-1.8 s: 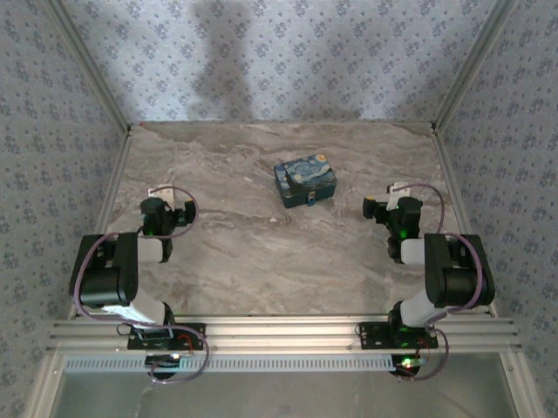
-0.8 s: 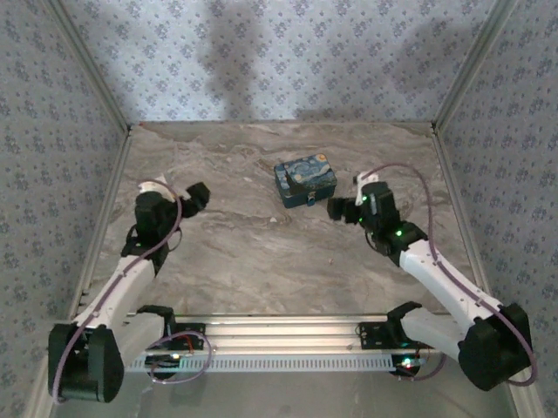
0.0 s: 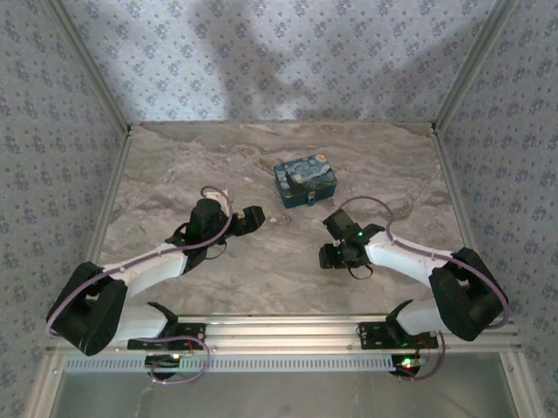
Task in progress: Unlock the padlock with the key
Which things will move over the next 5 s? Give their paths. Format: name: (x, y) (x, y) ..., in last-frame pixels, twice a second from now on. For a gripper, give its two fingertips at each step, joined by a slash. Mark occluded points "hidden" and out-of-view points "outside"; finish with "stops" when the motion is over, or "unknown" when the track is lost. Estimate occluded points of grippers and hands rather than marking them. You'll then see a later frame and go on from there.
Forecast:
robot's left gripper: (241, 218)/(262, 211) (241, 217)/(262, 210) (238, 215)/(260, 209) (237, 213)/(258, 207) (258, 211)/(270, 196) (284, 214)/(286, 193) (295, 218)/(293, 195) (293, 212)/(291, 198) (292, 208)/(291, 202) stops
robot's right gripper: (325, 261)/(341, 261) (326, 260)/(335, 259) (330, 259)/(333, 259) (330, 259)/(331, 259) (324, 235)/(324, 235) (307, 211)/(308, 211) (292, 202)/(292, 202) (291, 207)/(292, 207) (292, 206)/(293, 206) stops

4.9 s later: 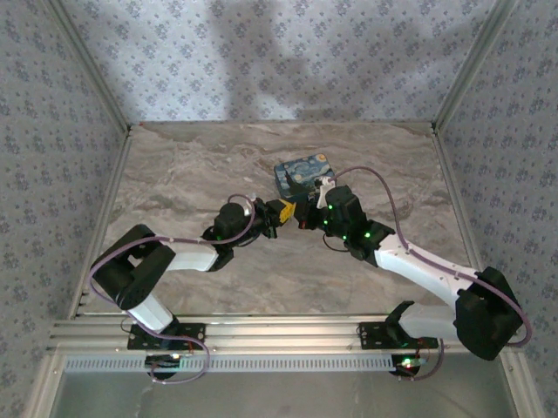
blue starry-night patterned tin box: (305, 180) (305, 180) (305, 180) (305, 180) (305, 180) (305, 180) (305, 180) (305, 180) (305, 180) (305, 181) (307, 193)
small silver key: (296, 204) (298, 201) (301, 197) (304, 197) (307, 197) (310, 198) hidden hidden hidden hidden hidden
robot's left gripper: (291, 206)/(291, 205) (294, 191)/(294, 191) (301, 186)/(301, 186) (303, 187)/(303, 187) (303, 187)/(303, 187) (292, 189)/(297, 186) (282, 175)/(300, 175) (311, 176)/(328, 183) (327, 175)/(343, 182) (324, 182)/(339, 188) (306, 202)/(321, 209)
robot's right gripper: (294, 207)/(295, 207) (311, 204)/(320, 205) (305, 202)/(313, 201) (302, 199)/(307, 199) (302, 198)/(303, 198) (313, 203)/(313, 203) (349, 218)/(349, 218) (370, 235)/(371, 235) (372, 238)/(373, 238) (374, 238)/(374, 238) (367, 236)/(368, 236)

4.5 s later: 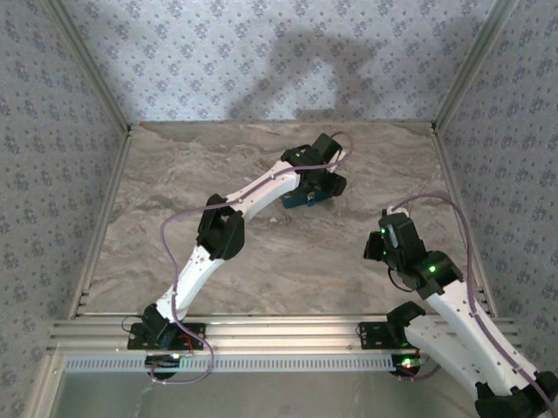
blue starry-night patterned tin box: (305, 181) (307, 193) (310, 205) (308, 207) (307, 207) (306, 208) (305, 209) (302, 210) (297, 212) (292, 214) (292, 214)
small blue padlock: (311, 202) hidden hidden hidden (285, 219) (284, 220) (284, 220) (282, 223) (280, 227) (278, 231) hidden
robot's left gripper: (324, 182)/(338, 189) (306, 202)/(320, 209) (303, 215)/(319, 223) (265, 203)/(285, 207) (234, 224)/(253, 223) (234, 223)/(253, 223) (234, 225)/(253, 224) (236, 228)/(255, 230) (241, 238)/(259, 242) (256, 235)/(272, 240) (267, 230)/(282, 236)
robot's right gripper: (374, 238)/(374, 238) (367, 236)/(367, 236) (357, 232)/(357, 232) (338, 225)/(338, 225) (299, 199)/(299, 199) (284, 184)/(284, 184) (278, 190)/(279, 190) (269, 198)/(270, 198) (272, 207)/(272, 207) (299, 219)/(300, 219) (304, 218)/(304, 218)

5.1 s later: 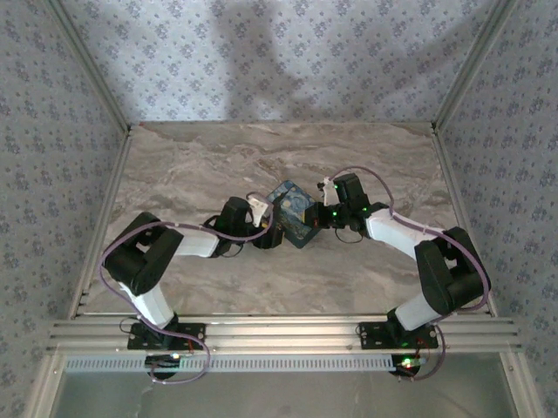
robot's left gripper: (269, 229)/(283, 235) (276, 228)/(287, 233) (280, 230)/(287, 234) (283, 232)/(288, 234) (283, 231)/(288, 231) (285, 232)/(290, 229) (287, 233)/(292, 231) stops
robot's right gripper: (304, 218)/(304, 218) (305, 217)/(305, 217) (305, 217)/(305, 217) (308, 211)/(309, 211) (310, 238)/(311, 237) (306, 246)/(307, 246) (301, 247)/(301, 246) (300, 244)/(301, 244) (302, 241)/(302, 241) stops

